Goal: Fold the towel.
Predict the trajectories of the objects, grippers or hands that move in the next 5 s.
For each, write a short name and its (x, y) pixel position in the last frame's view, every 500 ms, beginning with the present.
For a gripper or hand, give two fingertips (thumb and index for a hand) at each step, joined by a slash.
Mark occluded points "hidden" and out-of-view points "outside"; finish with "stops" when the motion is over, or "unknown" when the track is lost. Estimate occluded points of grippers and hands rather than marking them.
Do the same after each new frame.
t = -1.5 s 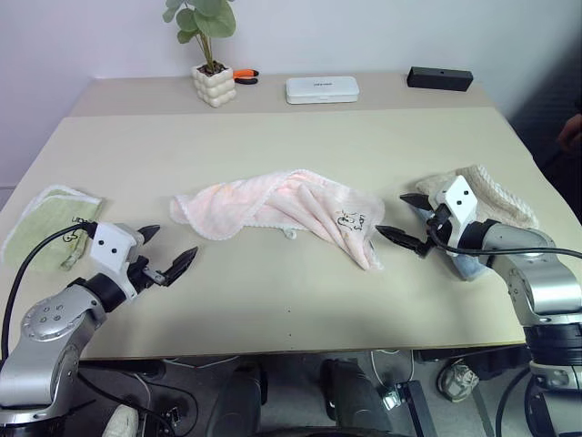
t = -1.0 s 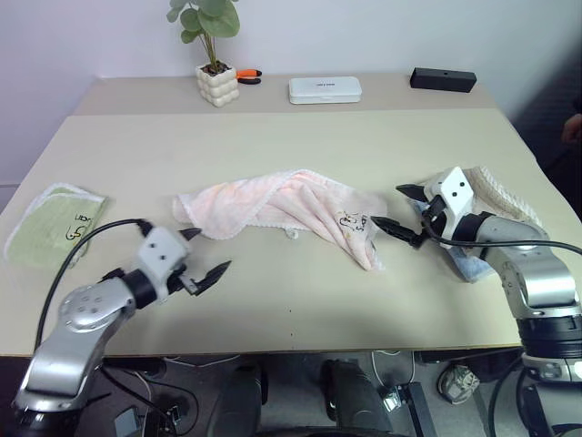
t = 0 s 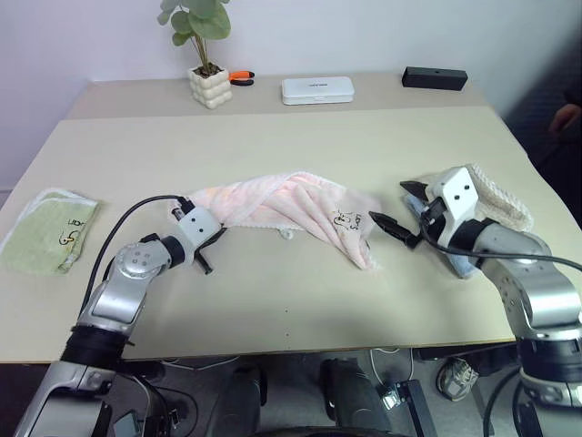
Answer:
pink towel: (279, 209) (280, 212) (280, 214) (293, 204) (229, 113) (253, 234) (256, 224) stops
left gripper: (221, 224)/(227, 228) (210, 232)/(216, 235) (199, 239)/(205, 243) (185, 187)/(189, 190) (67, 100)/(74, 104) (119, 247)/(125, 250) (133, 207)/(143, 213) (144, 202)/(165, 211) (99, 186)/(124, 189) (267, 240)/(280, 261) (269, 244)/(282, 265)
right gripper: (399, 183)/(368, 212) (383, 187)/(364, 206) (367, 191)/(359, 199) (374, 161)/(371, 165) (394, 85)/(390, 89) (384, 229)/(380, 237) (376, 198)/(370, 208) (373, 187)/(359, 206) (400, 198)/(372, 222) (355, 248)/(351, 244) (369, 232)/(366, 229)
human hand: (562, 129)/(549, 131) (560, 129)/(547, 131) (558, 129)/(545, 131) (562, 130)/(549, 133) (568, 117)/(556, 115) (567, 133)/(554, 135) (567, 135)/(555, 136) (565, 133)/(552, 135) (568, 136)/(557, 137) (561, 134)/(548, 136) (563, 135)/(551, 137)

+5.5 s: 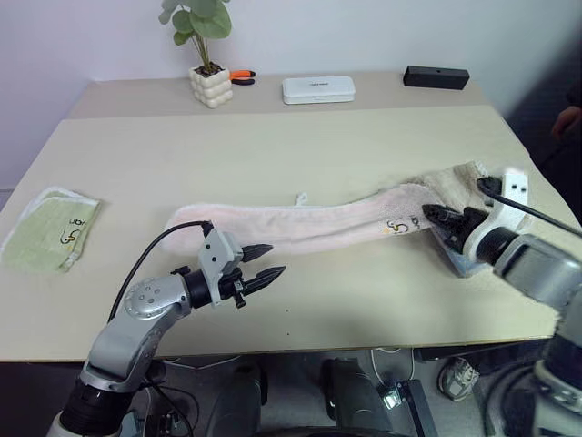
pink towel: (303, 224) (270, 229) (270, 229) (269, 231) (268, 231) (268, 231) (271, 229) (224, 215) (268, 217) (270, 225) (270, 225)
left gripper: (274, 247)/(286, 267) (278, 243)/(292, 263) (276, 244)/(290, 263) (251, 239)/(268, 255) (224, 241)/(238, 249) (194, 245)/(199, 239) (184, 229)/(186, 225) (127, 184)/(131, 182) (285, 194)/(289, 196) (292, 212)/(307, 221) (219, 184)/(223, 187)
right gripper: (424, 209)/(422, 206) (314, 229)/(311, 231) (308, 217)/(287, 242) (306, 224)/(298, 234) (301, 220)/(296, 236) (292, 204)/(281, 249) (288, 218)/(277, 264) (296, 218)/(285, 264) (306, 219)/(293, 262) (323, 218)/(307, 259) (325, 194)/(322, 201)
human hand: (565, 133)/(552, 135) (568, 137)/(556, 138) (567, 137)/(555, 138) (566, 136)/(553, 138) (567, 137)/(554, 139) (569, 139)/(557, 141) (570, 139)/(557, 141) (568, 138)/(556, 140) (567, 137)/(554, 138) (568, 139)/(556, 141) (577, 131)/(567, 131)

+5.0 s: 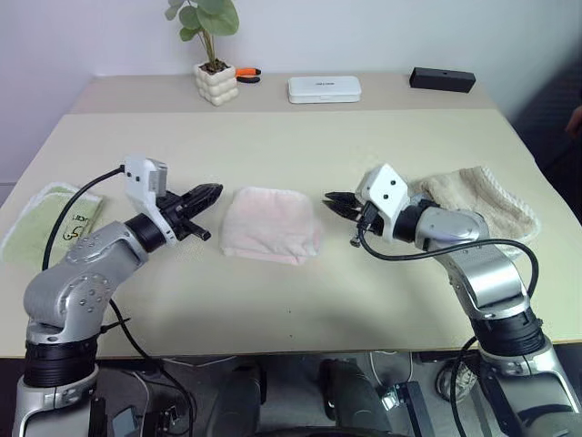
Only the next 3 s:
pink towel: (270, 225) (270, 225) (270, 226) (277, 226) (286, 227) (132, 140) (55, 190)
left gripper: (219, 184)/(223, 187) (256, 211)/(261, 214) (250, 220)/(254, 222) (244, 216)/(253, 219) (259, 228)/(264, 229) (115, 147)/(118, 145) (42, 204)/(43, 201)
right gripper: (325, 194)/(322, 201) (281, 208)/(278, 211) (285, 220)/(282, 227) (298, 207)/(287, 236) (301, 207)/(290, 253) (304, 209)/(292, 257) (302, 212)/(291, 261)
human hand: (577, 131)/(567, 131) (569, 126)/(557, 128) (565, 141)/(552, 140) (569, 132)/(558, 130) (572, 128)/(561, 123) (569, 130)/(557, 129) (564, 140)/(551, 141)

